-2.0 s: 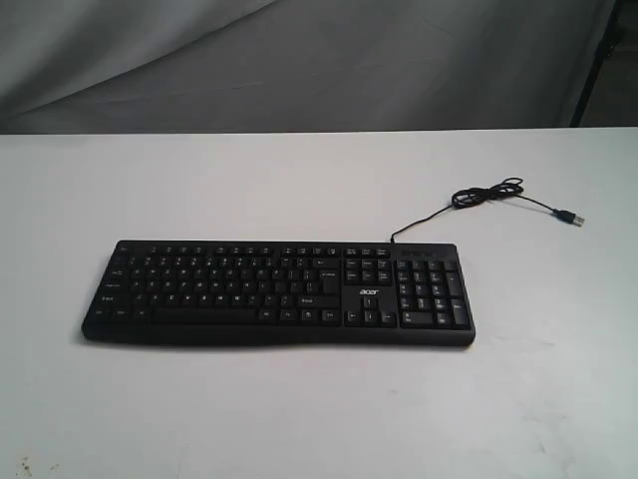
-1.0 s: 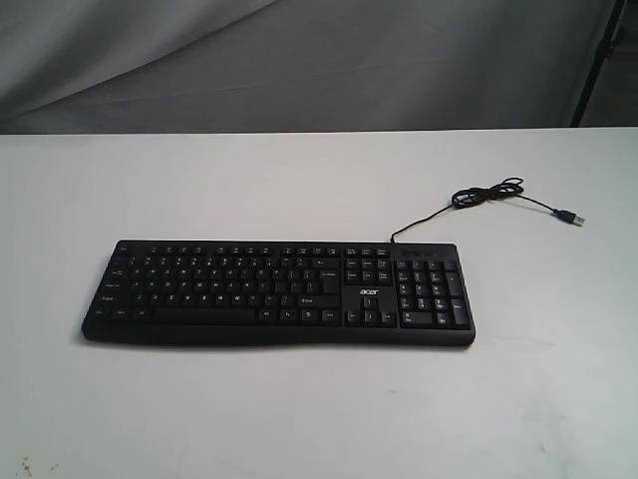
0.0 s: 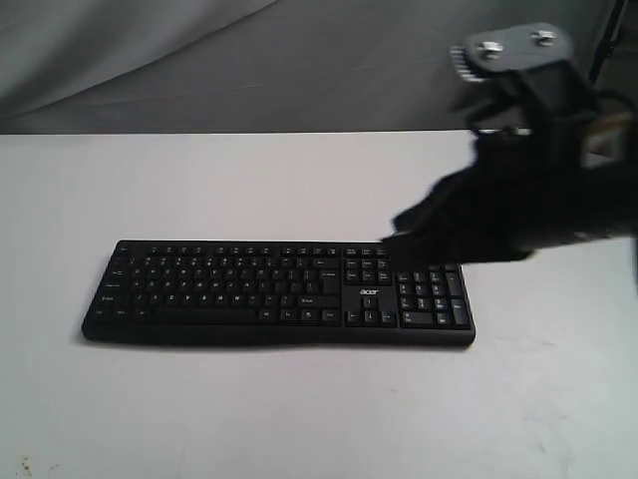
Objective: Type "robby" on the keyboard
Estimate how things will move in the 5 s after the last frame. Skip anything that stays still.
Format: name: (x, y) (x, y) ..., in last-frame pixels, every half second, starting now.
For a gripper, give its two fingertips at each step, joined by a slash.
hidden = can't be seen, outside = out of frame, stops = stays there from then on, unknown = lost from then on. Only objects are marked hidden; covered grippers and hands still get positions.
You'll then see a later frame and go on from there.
robot's right gripper: (393, 234)/(393, 234) (213, 241)/(213, 241) (173, 247)/(173, 247) (177, 250)/(177, 250) (177, 257)/(177, 257) (170, 257)/(170, 257) (173, 258)/(173, 258) (177, 268)/(177, 268) (251, 251)/(251, 251) (256, 263)/(256, 263) (256, 260)/(256, 260)

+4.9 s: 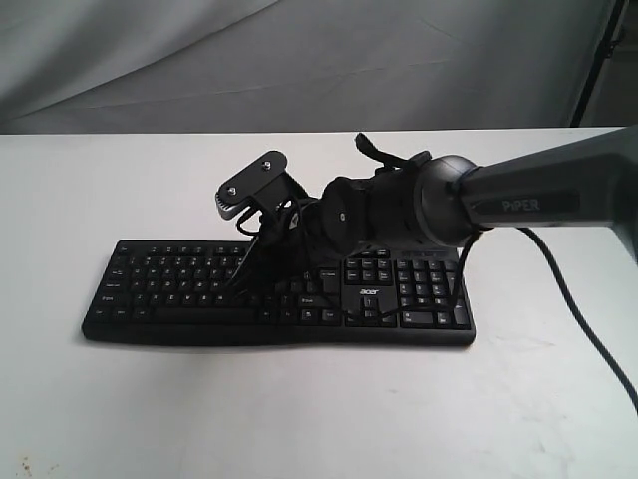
robot's right gripper: (256, 259)/(256, 259) (259, 266)/(259, 266) (260, 267)/(260, 267) (260, 267)/(260, 267) (241, 233)/(241, 233) (185, 290)/(185, 290) (190, 295)/(190, 295) (195, 290)/(195, 290) (197, 293)/(197, 293) (198, 292)/(198, 292) (199, 297)/(199, 297)

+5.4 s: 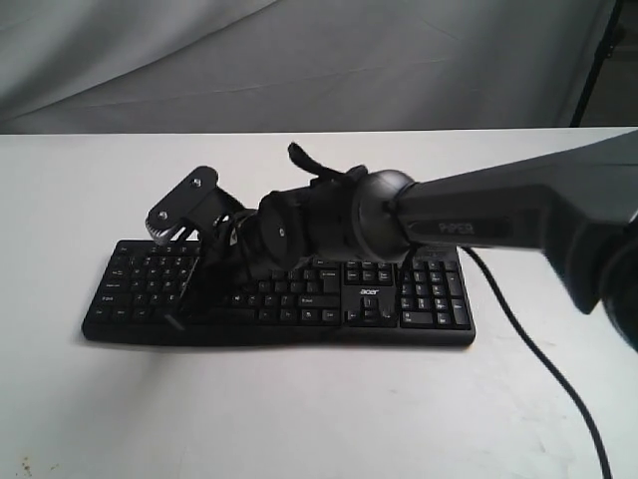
robot's right gripper: (201, 273)/(201, 273) (216, 246)/(216, 246) (214, 254)/(214, 254) (204, 257)/(204, 257) (204, 263)/(204, 263) (208, 275)/(208, 275) (208, 275)/(208, 275) (229, 246)/(229, 246) (345, 231)/(345, 231) (508, 278)/(508, 278) (543, 261)/(543, 261)

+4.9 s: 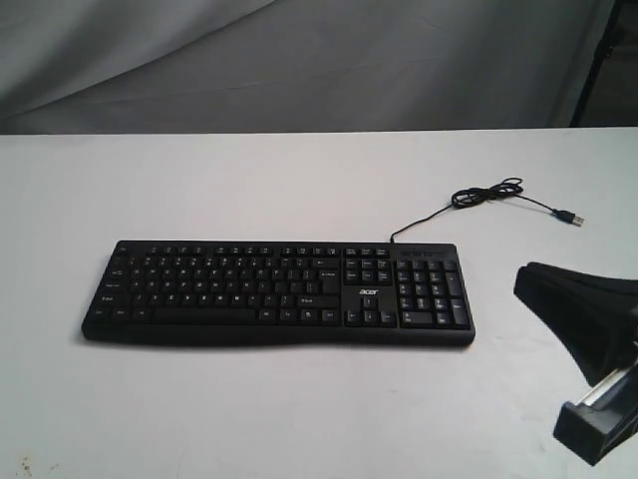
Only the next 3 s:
robot's right gripper: (523, 281)/(523, 281) outside outside outside outside stops

